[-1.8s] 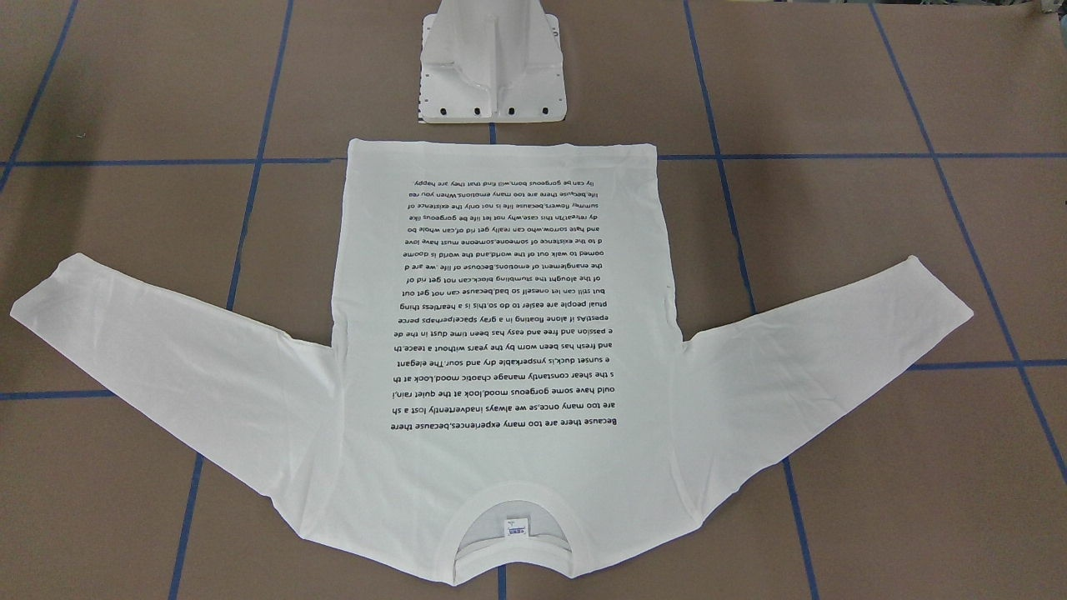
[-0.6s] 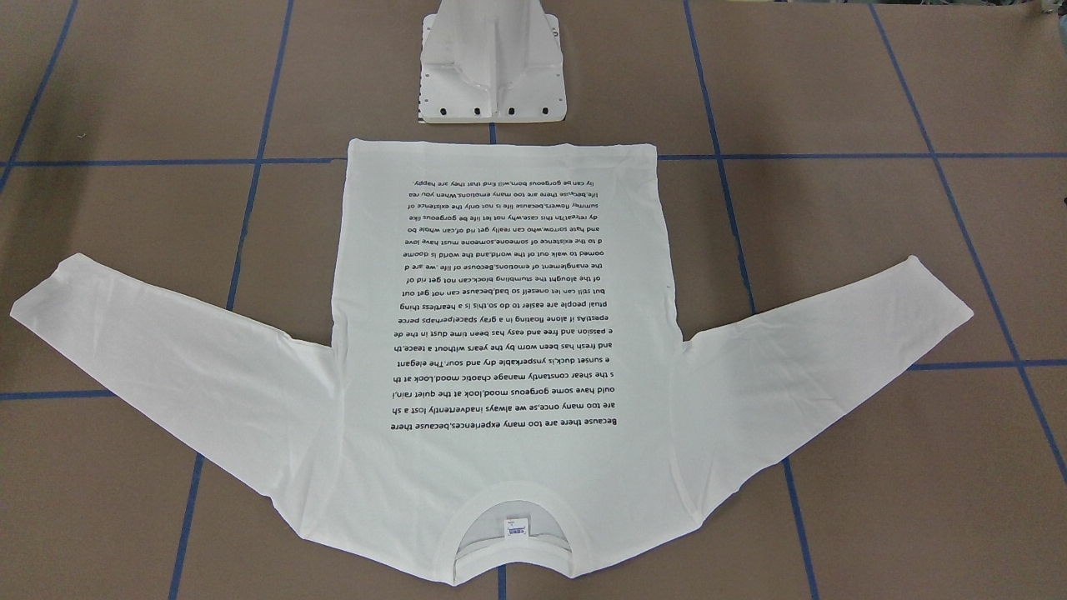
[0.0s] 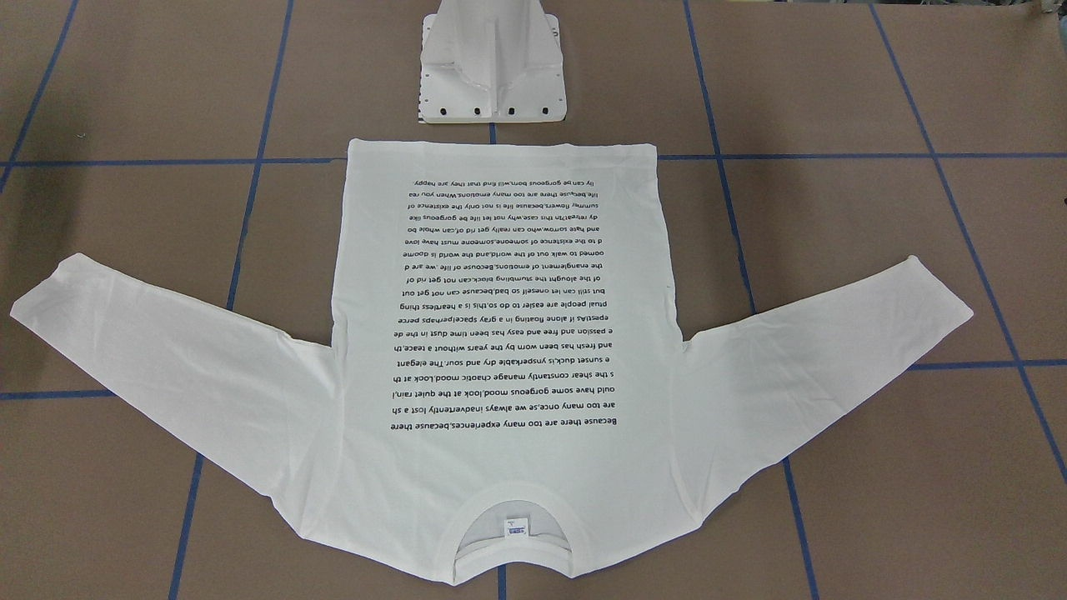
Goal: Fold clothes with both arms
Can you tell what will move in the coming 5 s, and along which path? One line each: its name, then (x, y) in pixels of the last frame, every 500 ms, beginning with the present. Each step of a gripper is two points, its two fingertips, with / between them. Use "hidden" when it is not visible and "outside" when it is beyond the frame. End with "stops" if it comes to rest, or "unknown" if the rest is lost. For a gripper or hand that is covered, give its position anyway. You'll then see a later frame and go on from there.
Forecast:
white long-sleeve printed shirt: (499, 362) (499, 362) (499, 362) (499, 362) (499, 362) (503, 362) (515, 363) (528, 364) (539, 364) (547, 362) (555, 360)
robot's right gripper: outside (15, 290)/outside (44, 288)/outside (49, 296)/(1, 303) (44, 300)/(10, 304) (29, 301)/(28, 302) (57, 296)/(56, 296) (235, 294)/(234, 294) (460, 305)/(459, 305) (624, 314)/(623, 314) (659, 313)/(658, 313)

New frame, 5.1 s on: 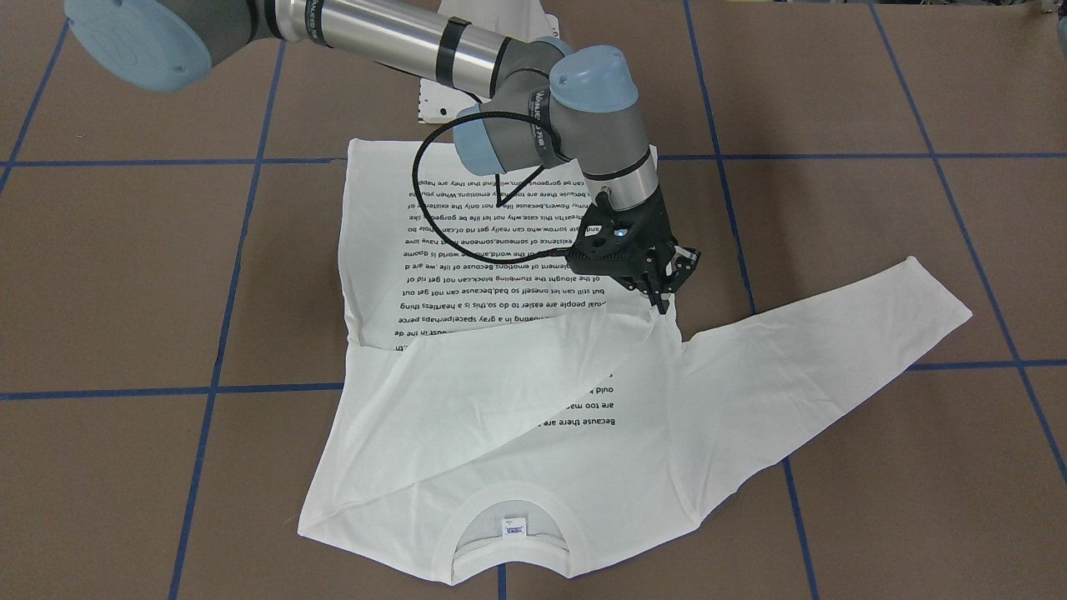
robot's left gripper: outside outside outside outside/(1019, 236) (997, 293)/(944, 276) (989, 311)/(948, 302) (992, 318)/(953, 310) (991, 316)/(953, 310) (982, 316)/(948, 310) (970, 315)/(955, 312) (962, 314)/(961, 314)
robot's right gripper: (662, 312)/(661, 312) (673, 309)/(671, 309) (697, 310)/(650, 307) (634, 293)/(573, 288) (447, 268)/(392, 268) (360, 258)/(306, 259) (352, 259)/(297, 259) stops

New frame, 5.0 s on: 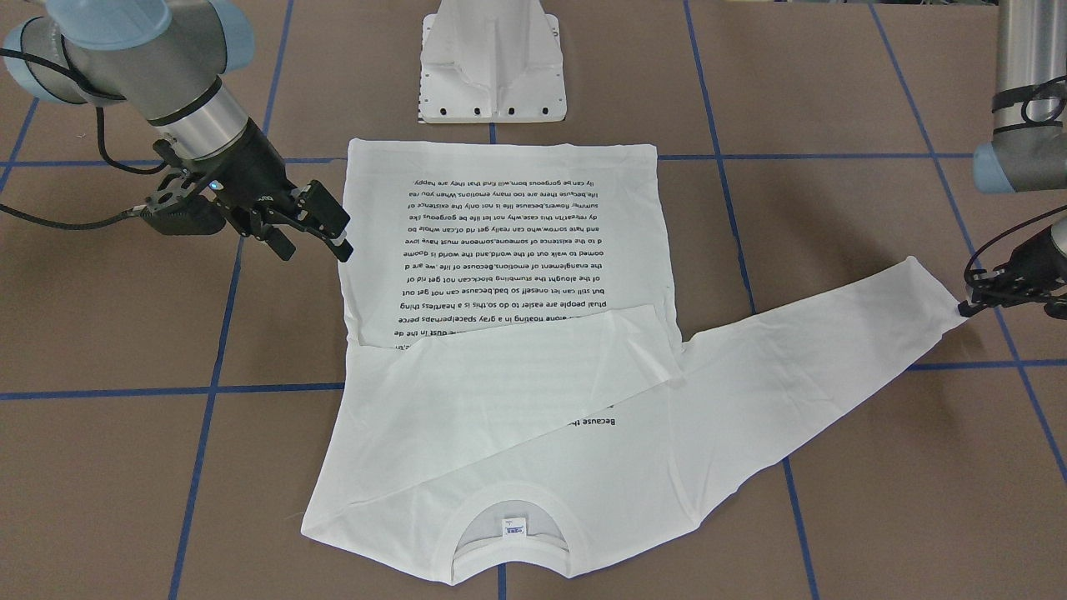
white long-sleeve printed shirt: (557, 360) (556, 360) (546, 361) (533, 361) (519, 360) (505, 357) stops
robot's left gripper: (962, 313)/(962, 313) (947, 312)/(947, 312) (889, 315)/(889, 315) (692, 317)/(691, 317) (487, 288)/(486, 288) (386, 273)/(386, 273) (360, 268)/(359, 268) (346, 270)/(345, 270) (358, 270)/(323, 265) (444, 264)/(402, 255) (547, 264)/(504, 251)
robot's right gripper: (347, 258)/(294, 257) (346, 255)/(293, 254) (323, 243)/(271, 242) (270, 249)/(216, 248) (222, 254)/(164, 252) (176, 241)/(121, 243) (165, 241)/(111, 243) (163, 244)/(109, 245) (165, 250)/(112, 250) (263, 239)/(218, 233) (352, 195)/(314, 187)

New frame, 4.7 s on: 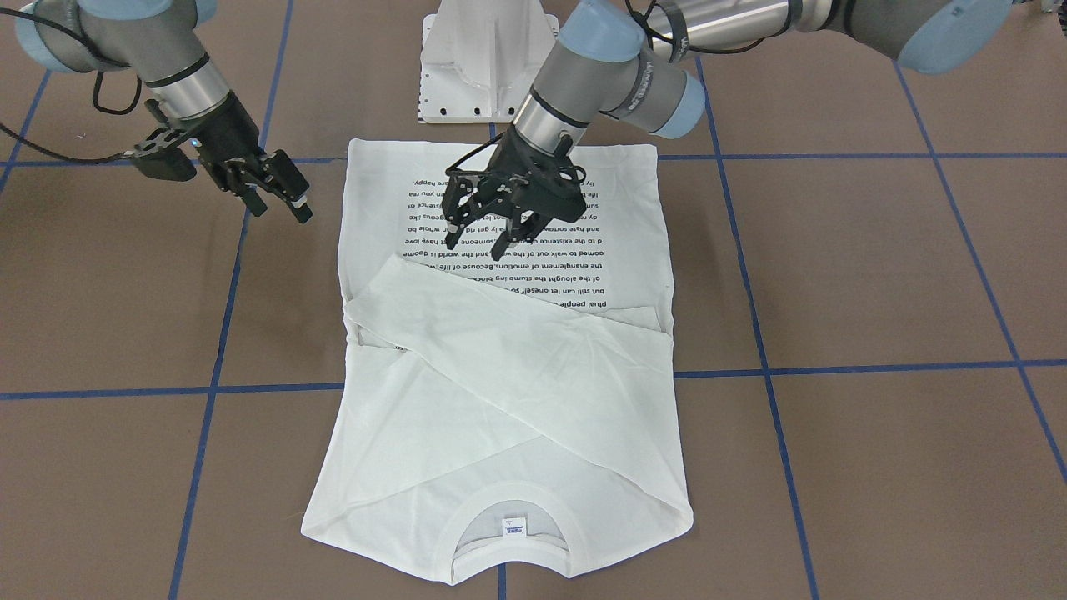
robot's left gripper: (491, 258)/(449, 247) (560, 269)/(517, 255) (566, 270)/(523, 257) (567, 270)/(523, 257) (567, 269)/(523, 257) (566, 268)/(522, 256) (577, 263)/(534, 252) (618, 209)/(583, 205) (644, 176)/(614, 177) (653, 163)/(626, 166) (655, 148)/(628, 153)
robot's right gripper: (306, 221)/(264, 215) (369, 182)/(332, 172) (388, 159)/(353, 145) (381, 155)/(347, 141) (373, 152)/(352, 143) (359, 148)/(359, 148) (359, 139)/(359, 139) (360, 135)/(360, 135) stops

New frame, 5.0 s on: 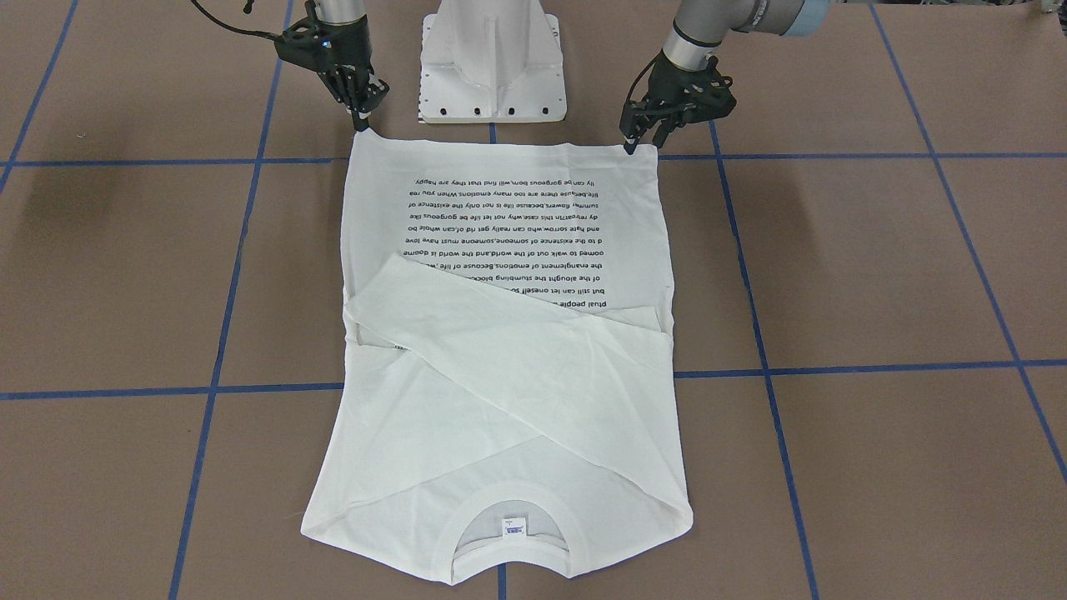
white long-sleeve printed shirt: (504, 357) (504, 356) (504, 354) (504, 353) (503, 350) (501, 344) (498, 331) (497, 337) (498, 366) (499, 389) (500, 393)
robot's left gripper: (654, 149)/(627, 154) (657, 146)/(631, 152) (655, 148)/(635, 153) (644, 150)/(643, 150) (629, 129)/(628, 129) (612, 102)/(611, 103) (607, 91)/(606, 91) (621, 146)/(620, 146) (652, 245)/(651, 245) (682, 343)/(681, 343) (691, 406)/(690, 406)
robot's right gripper: (362, 131)/(362, 131) (364, 129)/(364, 129) (364, 128)/(364, 128) (365, 128)/(364, 127) (361, 126)/(361, 126) (340, 116)/(340, 116) (336, 115)/(336, 115) (339, 149)/(339, 149) (324, 220)/(324, 220) (290, 312)/(290, 312) (295, 400)/(294, 400)

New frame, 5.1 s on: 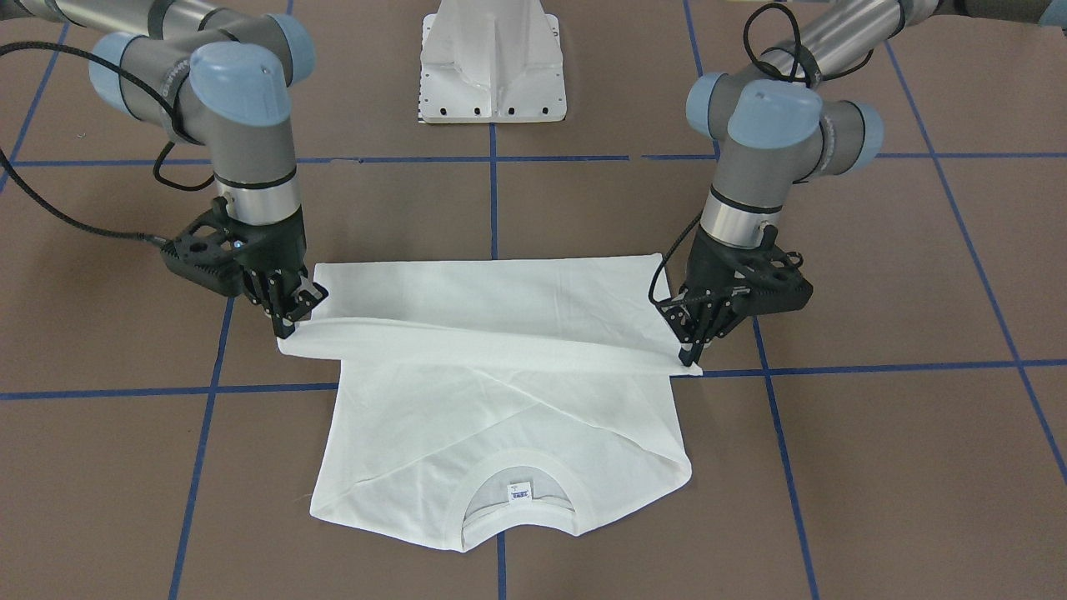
white long-sleeve printed shirt: (500, 393) (503, 404) (505, 415) (507, 426) (509, 435) stops
robot's left gripper: (690, 411)/(689, 412) (692, 439)/(691, 439) (696, 458)/(695, 458) (713, 478)/(712, 478) (731, 488)/(730, 488) (728, 487)/(727, 487) (726, 491)/(720, 492) (727, 494)/(715, 497) (731, 491)/(709, 495) (732, 484)/(710, 488) (744, 474)/(723, 478)
robot's right gripper: (297, 411)/(297, 410) (306, 445)/(305, 445) (303, 457)/(303, 457) (293, 478)/(293, 477) (280, 491)/(279, 491) (299, 485)/(299, 485) (297, 484)/(297, 484) (304, 487)/(297, 483) (319, 481)/(285, 461) (277, 486)/(251, 468) (307, 420)/(281, 401)

